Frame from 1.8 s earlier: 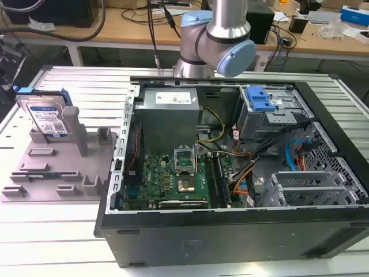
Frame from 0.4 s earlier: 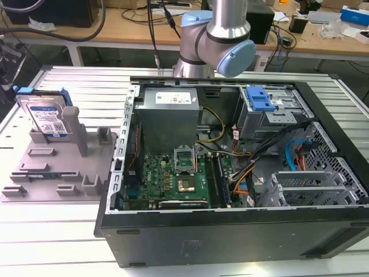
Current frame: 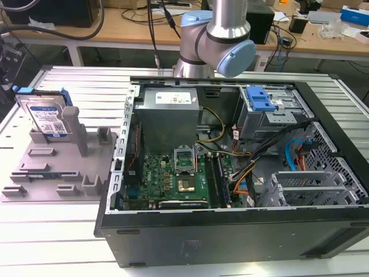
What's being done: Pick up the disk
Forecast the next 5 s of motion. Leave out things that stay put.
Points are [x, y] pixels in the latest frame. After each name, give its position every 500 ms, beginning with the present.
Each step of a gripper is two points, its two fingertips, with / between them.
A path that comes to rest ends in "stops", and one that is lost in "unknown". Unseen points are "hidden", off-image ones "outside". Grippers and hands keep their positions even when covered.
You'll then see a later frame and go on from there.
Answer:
black robot gripper: [6, 102]/[14, 90] [8, 100]/[15, 89] [12, 99]/[16, 88] [14, 98]/[16, 87] [17, 97]/[17, 86] [21, 97]/[18, 85] [22, 96]/[18, 84] [22, 96]/[18, 84] [21, 96]/[19, 83] stops

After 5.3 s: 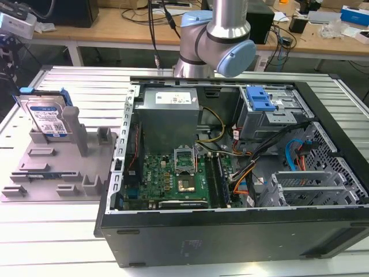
black robot gripper: [18, 96]/[19, 83] [17, 95]/[19, 81] [16, 94]/[20, 81] [14, 93]/[20, 80] [13, 92]/[20, 79] [12, 91]/[20, 78] [12, 90]/[21, 77] [12, 90]/[22, 77] [12, 89]/[23, 76] stops

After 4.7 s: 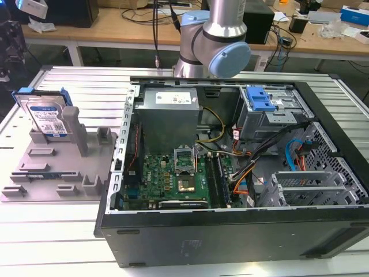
black robot gripper: [12, 89]/[24, 75] [13, 90]/[25, 76] [15, 91]/[27, 77] [16, 92]/[28, 78] [18, 94]/[29, 80] [19, 96]/[31, 82] [20, 98]/[32, 84] [21, 99]/[33, 85] [22, 100]/[34, 86] [23, 102]/[35, 88] [24, 103]/[36, 89]

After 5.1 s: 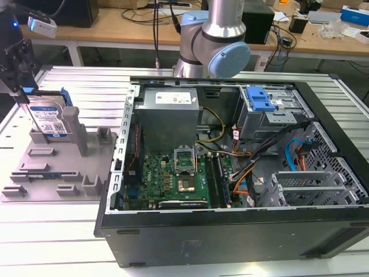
black robot gripper: [24, 103]/[36, 89] [25, 105]/[36, 90] [25, 106]/[37, 91] [27, 107]/[37, 93] [27, 107]/[36, 95] [28, 107]/[35, 96] stops

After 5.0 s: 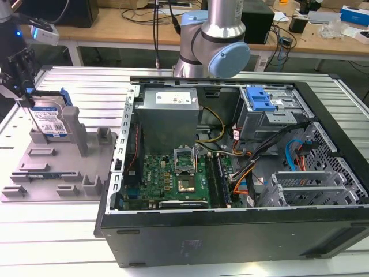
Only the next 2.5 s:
hard disk in blue caddy: [49, 115] [48, 112] [45, 106] [40, 96] [34, 81] [26, 63]
black robot gripper: [28, 107]/[33, 98] [26, 103]/[31, 94] [22, 96]/[28, 87] [16, 85]/[21, 76] outside outside

